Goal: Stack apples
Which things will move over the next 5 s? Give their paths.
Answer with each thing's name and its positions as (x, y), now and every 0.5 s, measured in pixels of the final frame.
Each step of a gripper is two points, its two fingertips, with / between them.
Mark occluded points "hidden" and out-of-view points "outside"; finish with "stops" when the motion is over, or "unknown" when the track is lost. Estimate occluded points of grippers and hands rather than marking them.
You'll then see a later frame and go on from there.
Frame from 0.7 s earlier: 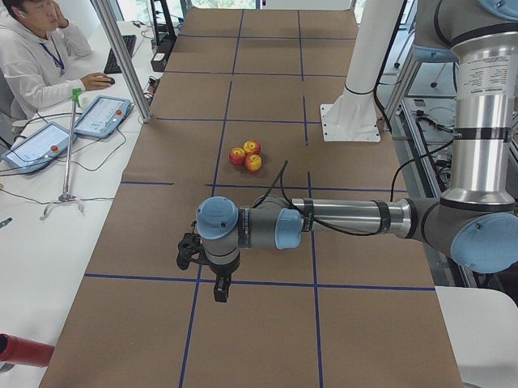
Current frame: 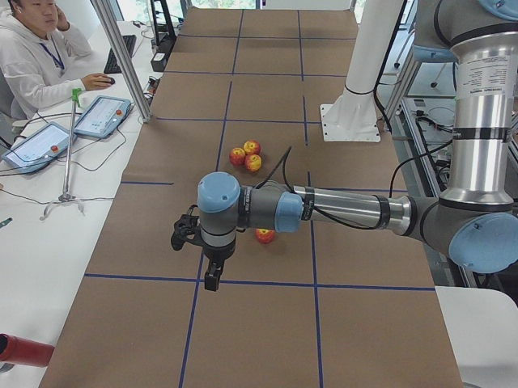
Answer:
red-yellow apple: (265, 234) (265, 234) (265, 234) (265, 234) (265, 234) (265, 234) (264, 232) (255, 204) (245, 177) (245, 160) (247, 146)
black robot gripper: (210, 289)/(215, 276) (219, 286)/(221, 272) (227, 279)/(229, 265) (238, 267)/(238, 253) (248, 255)/(247, 242) (258, 245)/(255, 232) (263, 244)/(260, 231) (255, 216)/(252, 204) (246, 187)/(243, 176) (246, 168)/(244, 158) (248, 154)/(245, 144)

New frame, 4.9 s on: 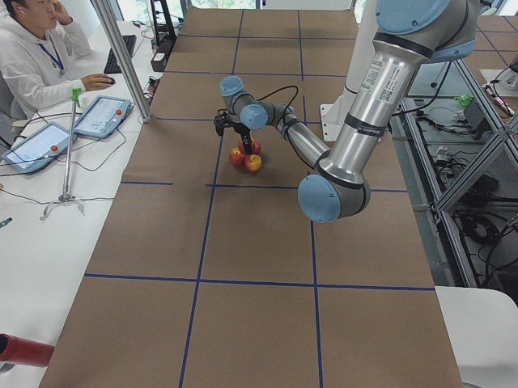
black robot gripper: (248, 154)/(245, 144) (248, 154)/(245, 144) (248, 155)/(245, 145) (248, 154)/(245, 143) (247, 152)/(244, 141) (242, 155)/(240, 144) (226, 175)/(227, 165) (207, 232)/(211, 220) (210, 259)/(214, 247) (214, 283)/(218, 270) (216, 297)/(220, 283)

